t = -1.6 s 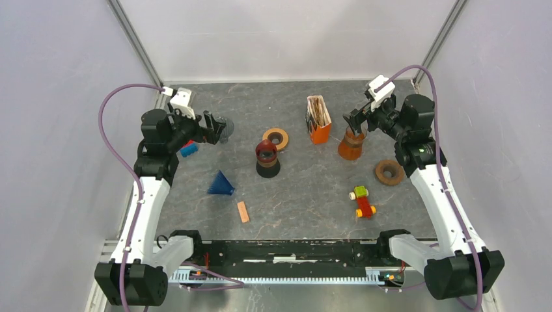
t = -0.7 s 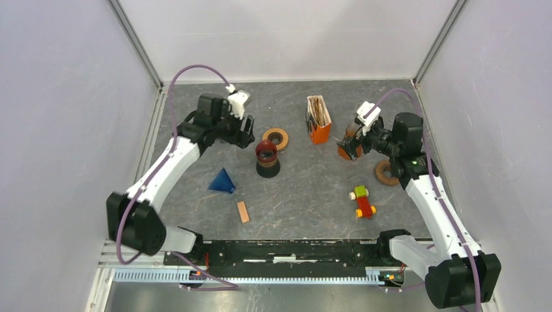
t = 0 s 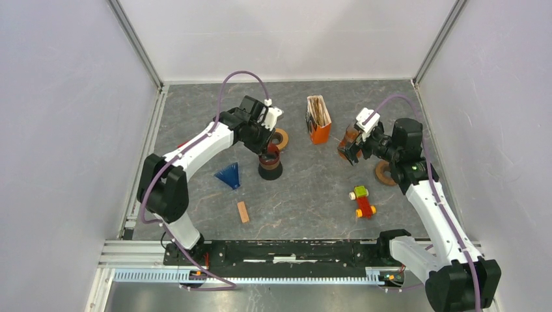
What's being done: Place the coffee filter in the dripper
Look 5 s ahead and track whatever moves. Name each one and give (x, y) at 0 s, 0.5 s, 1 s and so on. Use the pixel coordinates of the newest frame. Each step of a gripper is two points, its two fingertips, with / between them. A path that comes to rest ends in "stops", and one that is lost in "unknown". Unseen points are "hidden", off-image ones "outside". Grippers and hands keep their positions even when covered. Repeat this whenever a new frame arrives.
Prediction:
dark red glass carafe: (270, 162) (280, 175) (291, 189) stops
light wooden ring holder: (275, 139) hidden hidden (275, 140) (275, 140) (274, 139) (273, 132) (277, 139) (289, 171) (290, 173) (293, 179)
robot's left gripper: (263, 151)/(266, 153) (285, 173)/(286, 173) (282, 167)/(293, 183) (261, 124)/(279, 136) (259, 125)/(275, 131) (258, 136)/(272, 141) (263, 134)/(269, 137) (278, 138)/(284, 144) (282, 163)/(287, 170) (282, 163)/(287, 170) (285, 168)/(290, 175)

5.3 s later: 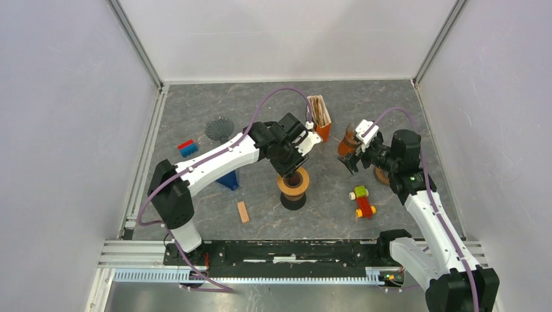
blue cone dripper: (229, 178) (229, 178) (227, 178) (227, 178) (227, 178) (227, 178) (238, 173) (265, 163) (289, 165) (294, 167) (295, 168)
robot's left gripper: (286, 170)/(291, 177) (285, 169)/(293, 179) (278, 156)/(289, 173) (221, 159)/(235, 167) (218, 167)/(230, 172) (227, 173)/(231, 174) (230, 171)/(230, 171) (271, 170)/(271, 170) (290, 182)/(290, 182) stops
robot's right gripper: (339, 157)/(354, 136) (338, 157)/(354, 137) (339, 157)/(354, 137) (338, 157)/(353, 137) (337, 158)/(353, 138) (337, 158)/(353, 138) (337, 159)/(352, 139) (336, 158)/(351, 138) (330, 143)/(343, 126) (312, 145)/(320, 129) (305, 149)/(311, 134)

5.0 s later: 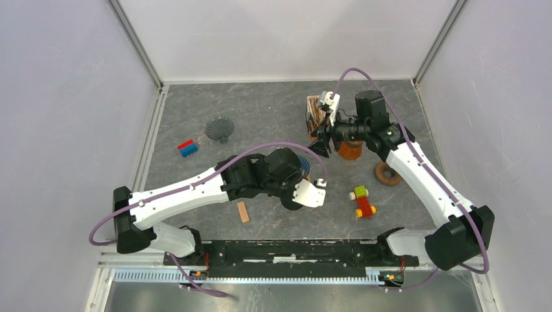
robot's right gripper: (305, 149)/(311, 135) (301, 156)/(305, 142) (297, 160)/(301, 149) (298, 159)/(300, 153) (298, 157)/(298, 157) stops

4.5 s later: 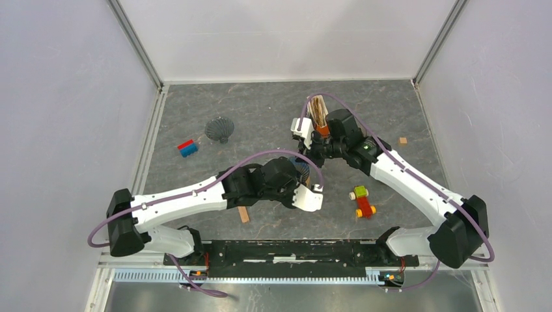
robot's left gripper: (293, 186)/(293, 186) (294, 184)/(293, 188) (291, 182)/(289, 194) (287, 176)/(284, 195) (283, 145)/(287, 169) (261, 117)/(277, 137) (261, 120)/(277, 140) stops
robot's right gripper: (297, 158)/(297, 157) (297, 157)/(297, 157) (298, 160)/(300, 154) (300, 159)/(304, 146) (319, 122)/(326, 112) (321, 110)/(324, 106) (317, 114)/(320, 112) (319, 120)/(320, 119) (319, 123)/(320, 123) (322, 118)/(322, 118) (321, 113)/(323, 111)

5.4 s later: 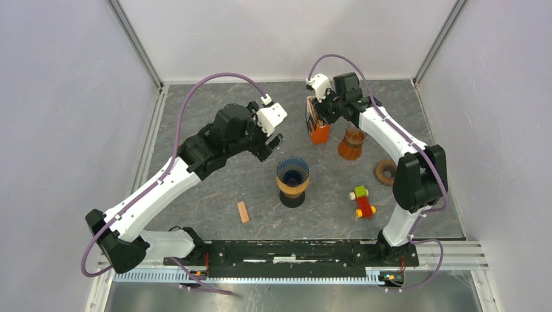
brown paper coffee filter: (319, 114) (319, 114) (320, 113) (321, 110) (321, 104) (328, 71) (296, 122) (289, 140) (287, 141) (296, 135) (296, 143)
robot's left gripper: (261, 123)/(277, 143) (261, 124)/(277, 144) (261, 124)/(277, 144) (260, 124)/(276, 144) (260, 123)/(277, 143) (263, 94)/(284, 116) (270, 100)/(282, 131) (282, 124)/(285, 149) (291, 138)/(291, 138) (293, 129)/(293, 129) (293, 140)/(293, 140)
robot's right gripper: (319, 117)/(323, 114) (319, 121)/(321, 119) (320, 121)/(320, 121) (323, 105)/(323, 105) (326, 104)/(326, 104) (343, 80)/(343, 80) (316, 124)/(316, 124) (309, 135)/(309, 135) (307, 137)/(308, 131) (318, 147)/(319, 130) (317, 145)/(318, 133)

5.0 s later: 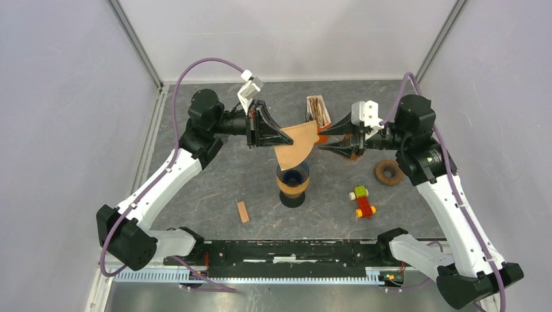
robot's right gripper: (319, 145)/(319, 133) (321, 144)/(323, 131) (313, 143)/(313, 133) (315, 147)/(315, 136) (314, 147)/(314, 137) (312, 145)/(313, 135) (312, 142)/(313, 135) (312, 144)/(312, 138) (314, 139)/(314, 133) (313, 147)/(312, 140) (311, 151)/(310, 143)

